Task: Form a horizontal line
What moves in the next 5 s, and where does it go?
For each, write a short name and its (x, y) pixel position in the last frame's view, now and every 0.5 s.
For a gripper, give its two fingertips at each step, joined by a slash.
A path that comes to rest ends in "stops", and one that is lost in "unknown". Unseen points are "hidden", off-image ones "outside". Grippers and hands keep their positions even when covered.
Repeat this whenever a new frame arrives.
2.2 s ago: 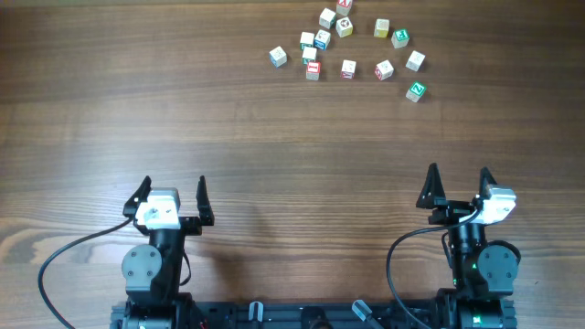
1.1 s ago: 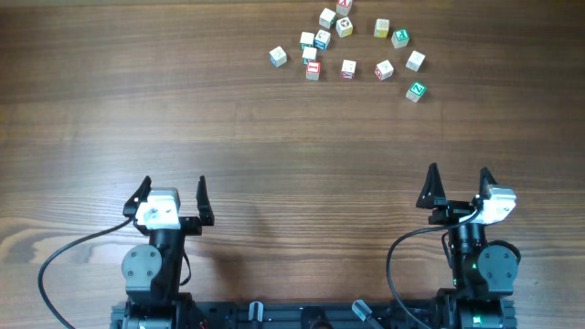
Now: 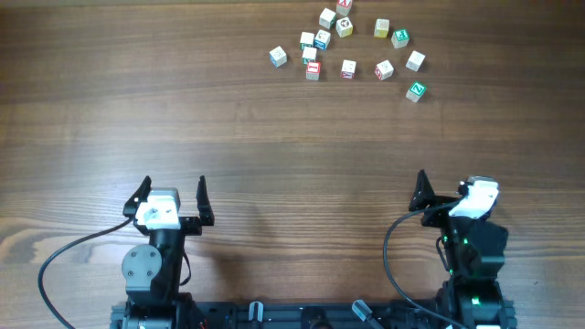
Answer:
robot's left gripper: (140, 178)/(194, 179) (141, 172)/(198, 178) (146, 133)/(208, 150) (189, 135)/(239, 159) (190, 139)/(240, 163) (191, 130)/(240, 154) (197, 71)/(244, 85) (241, 8)/(286, 28) (290, 27)/(326, 39) (302, 41)/(329, 44) (304, 47)/(328, 50)
robot's right gripper: (422, 173)/(466, 178) (409, 200)/(450, 207) (409, 198)/(451, 204) (409, 198)/(451, 204) (414, 186)/(456, 192) (432, 165)/(480, 168) stops

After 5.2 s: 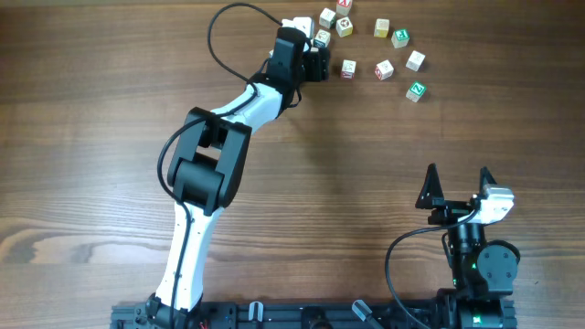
robot's left gripper: (303, 51)/(329, 54) (310, 59)/(331, 64) (307, 49)/(330, 54) (304, 48)/(340, 56) (315, 48)/(331, 50) (311, 34)/(329, 36) (272, 51)/(298, 54) (281, 68)/(320, 64) (283, 79)/(307, 69) (290, 76)/(298, 73) (272, 79)/(281, 78)

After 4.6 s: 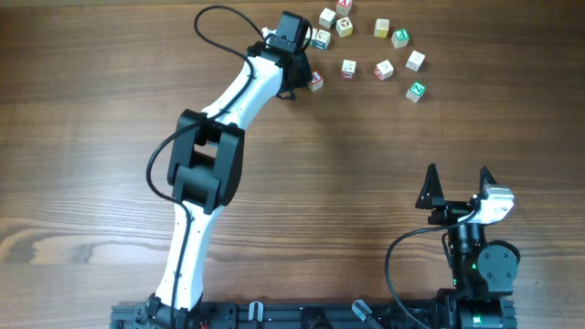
robot's left gripper: (287, 80)/(295, 78) (279, 88)/(288, 87) (290, 130)/(300, 130) (285, 129)/(304, 130) (285, 90)/(324, 92) (276, 51)/(328, 53) (117, 121)/(179, 100) (110, 138)/(172, 116) stops
robot's right gripper: (433, 165)/(482, 168) (433, 165)/(482, 168) (433, 165)/(482, 168) (433, 165)/(482, 168) (433, 165)/(482, 168) (433, 165)/(482, 168) (422, 166)/(460, 169) (399, 160)/(427, 168) (402, 82)/(437, 98) (373, 48)/(403, 72) (373, 59)/(392, 82)

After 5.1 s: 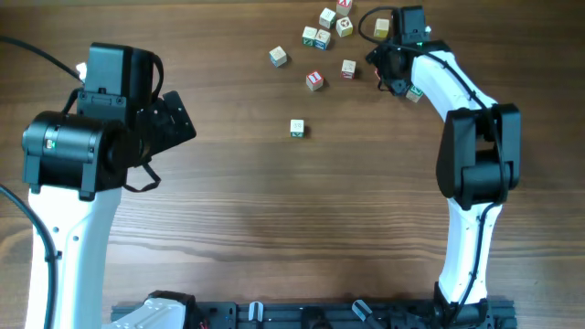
white letter block with red side: (384, 69) hidden hidden hidden hidden hidden (316, 132) stops
white letter block with dark red side: (348, 69) (348, 69) (348, 69) (348, 69) (348, 69) (348, 69) hidden (348, 69) hidden (333, 133) (333, 133)
robot's right gripper: (375, 59)/(391, 79) (378, 69)/(388, 75) (356, 78)/(369, 80) (315, 118)/(327, 118) (310, 126)/(324, 126) (310, 125)/(330, 127) (334, 37)/(370, 44) (338, 55)/(367, 63) (351, 77)/(362, 79) (336, 114)/(347, 115) (324, 131)/(349, 131)

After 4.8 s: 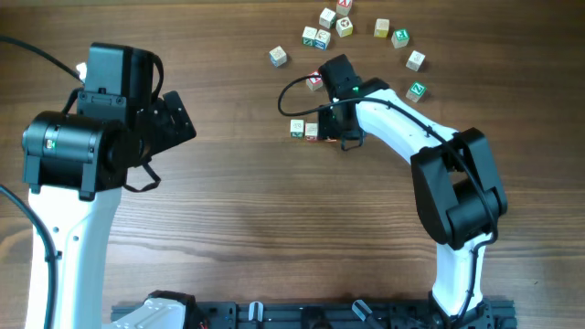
white letter block with dark red side: (333, 133) (335, 134) (335, 134) (335, 134) (333, 134) (329, 134) (326, 133) (325, 133) stops
robot's right gripper: (323, 130)/(342, 130) (326, 129)/(360, 129) (355, 128)/(359, 129) (356, 140)/(357, 141) (346, 135)/(347, 135) (339, 133)/(340, 133) (336, 129)/(337, 130) (338, 139)/(338, 139) (340, 144)/(340, 144) (334, 138)/(335, 138) (330, 131)/(332, 132)

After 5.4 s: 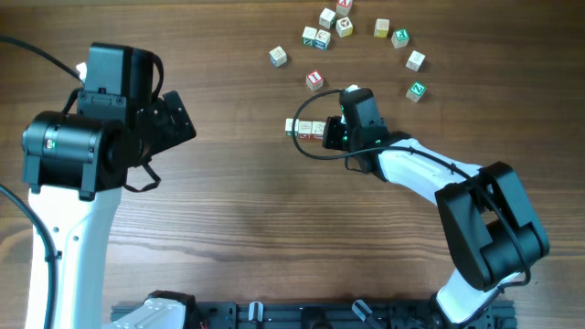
robot's right gripper: (331, 128)/(333, 128) (302, 104)/(340, 113) (286, 115)/(323, 123) (275, 130)/(313, 128) (285, 124)/(323, 124) (292, 122)/(331, 118) (290, 115)/(329, 110) (309, 85)/(324, 86) (339, 110)/(339, 110) (332, 120)/(332, 120) (342, 119)/(342, 119)

